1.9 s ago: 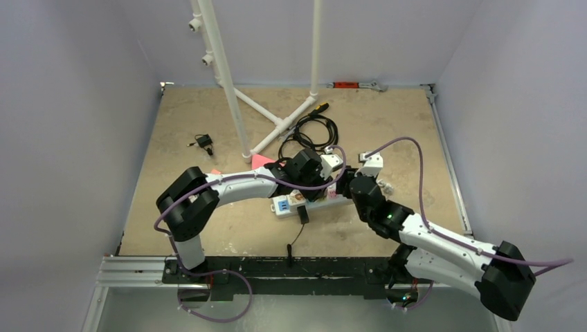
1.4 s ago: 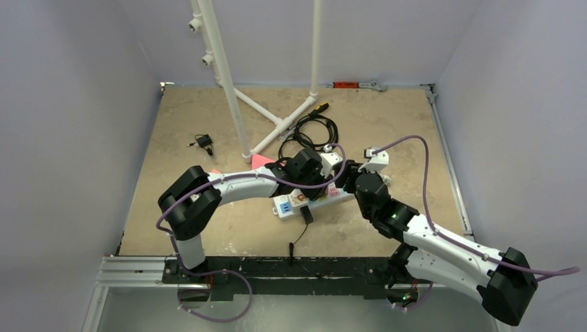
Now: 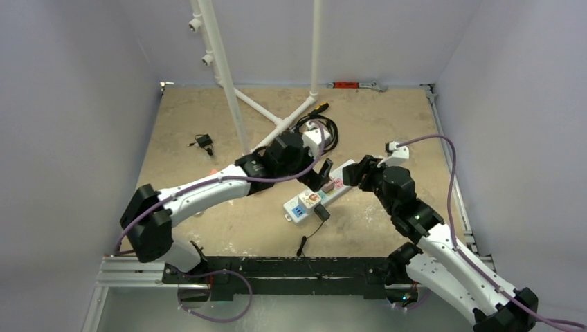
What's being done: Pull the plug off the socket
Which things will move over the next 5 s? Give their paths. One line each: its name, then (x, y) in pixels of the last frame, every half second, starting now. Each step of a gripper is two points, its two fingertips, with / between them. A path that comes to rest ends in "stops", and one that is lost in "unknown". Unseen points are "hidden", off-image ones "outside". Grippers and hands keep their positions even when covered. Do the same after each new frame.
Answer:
dark green cube adapter: (351, 174) (307, 181) (271, 187) hidden hidden (239, 195) (241, 200) stops
robot's left gripper: (308, 160)/(329, 179) (276, 134)/(301, 148) (255, 124)/(283, 134) (235, 124)/(266, 128) (229, 126)/(260, 128) (243, 125)/(274, 132) (250, 125)/(279, 135) (278, 136)/(300, 154) (291, 141)/(308, 163) (303, 180)/(318, 201) (302, 187)/(317, 206)
robot's right gripper: (349, 166)/(364, 168) (308, 177)/(321, 174) (259, 177)/(273, 174) (235, 163)/(248, 160) (231, 161)/(245, 158) (229, 174)/(247, 167) (238, 176)/(259, 166) (277, 198)/(295, 180) (304, 167)/(328, 159) (319, 168)/(342, 164) (322, 176)/(342, 172)

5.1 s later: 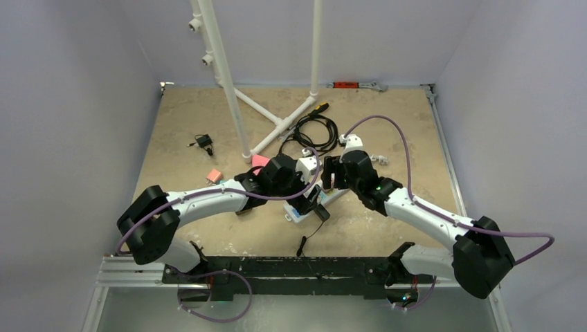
robot's right gripper: (322, 176)/(341, 173) (321, 179)/(339, 177) (319, 181)/(336, 179) (318, 182)/(334, 181) (320, 183)/(333, 181) (320, 182)/(332, 181) (321, 181)/(333, 180) (320, 182)/(333, 181) (320, 183)/(332, 183) stops

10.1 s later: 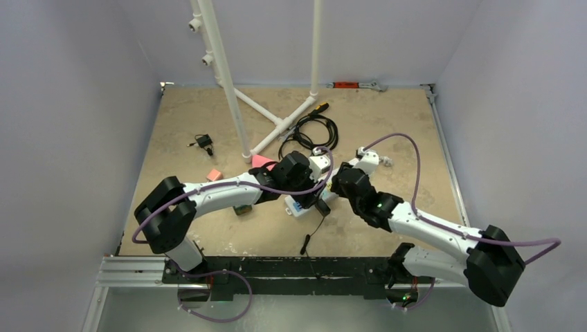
white power strip: (327, 187) (335, 172) (338, 167) stops
small pink plug: hidden hidden hidden (328, 184) (299, 196) (279, 200) (265, 200) stops
black power adapter with thin cord: (322, 207) (335, 191) (339, 185) stops
robot's left gripper: (306, 188)/(316, 200) (318, 173)/(330, 183) (316, 164)/(334, 177) (288, 131)/(312, 145) (266, 128)/(292, 139) (264, 127)/(291, 138) (265, 128)/(291, 138) (266, 128)/(292, 139) (265, 128)/(291, 139) (265, 129)/(291, 140) (279, 138)/(302, 150)
robot's right gripper: (335, 177)/(346, 180) (348, 167)/(359, 171) (351, 171)/(361, 173) (327, 183)/(337, 180) (291, 201)/(299, 196) (277, 202)/(287, 199) (260, 198)/(270, 195) (254, 198)/(268, 194) (261, 197)/(279, 191) (310, 187)/(332, 187) (343, 166)/(364, 176)

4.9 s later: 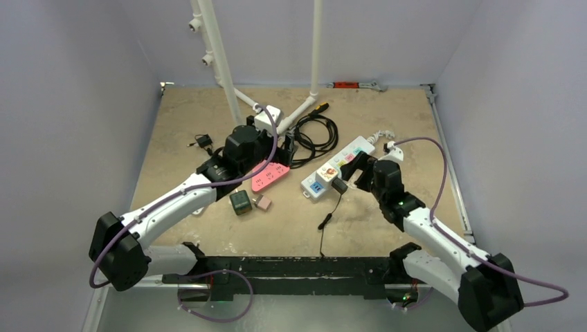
white cube adapter with picture: (327, 173) (327, 173) (328, 174) (331, 177) (341, 183) (344, 184) (344, 184) (339, 184) hidden hidden hidden
black power adapter with thin cord: (339, 185) (339, 185) (341, 186) (346, 187) (358, 189) (360, 189) (360, 189) (355, 190) (344, 194) (346, 194) (341, 192)
robot's left gripper: (273, 134)/(297, 146) (304, 160)/(322, 176) (317, 173)/(333, 189) (326, 172)/(341, 186) (333, 184)/(347, 201) (323, 163)/(342, 179) (327, 172)/(344, 187) (325, 178)/(343, 193) (324, 177)/(340, 191) (324, 179)/(340, 194) (320, 182)/(332, 193)
robot's right gripper: (342, 167)/(363, 176) (340, 157)/(360, 166) (343, 150)/(363, 161) (339, 149)/(359, 158) (336, 150)/(356, 156) (359, 148)/(380, 161) (356, 169)/(376, 182) (342, 171)/(360, 182) (330, 173)/(348, 184) (338, 169)/(358, 181) (342, 168)/(362, 179)

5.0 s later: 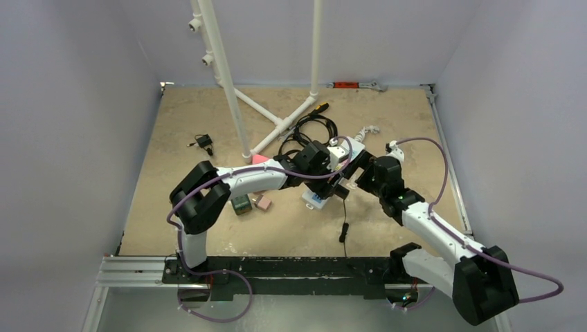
white power strip: (335, 172) (331, 174) (324, 178) (320, 181) stops
black power adapter with thin cord: (341, 192) (332, 194) (321, 195) (314, 196) stops
robot's left gripper: (320, 182)/(332, 193) (307, 184)/(315, 198) (296, 184)/(303, 197) stops
robot's right gripper: (342, 168)/(362, 179) (340, 180)/(358, 185) (316, 199)/(330, 195) (306, 200)/(321, 194) (308, 196)/(320, 191) (307, 196)/(315, 192) (305, 197)/(316, 192) (308, 197)/(314, 194) (305, 197)/(311, 195) (308, 195)/(315, 193) (308, 195)/(315, 192)

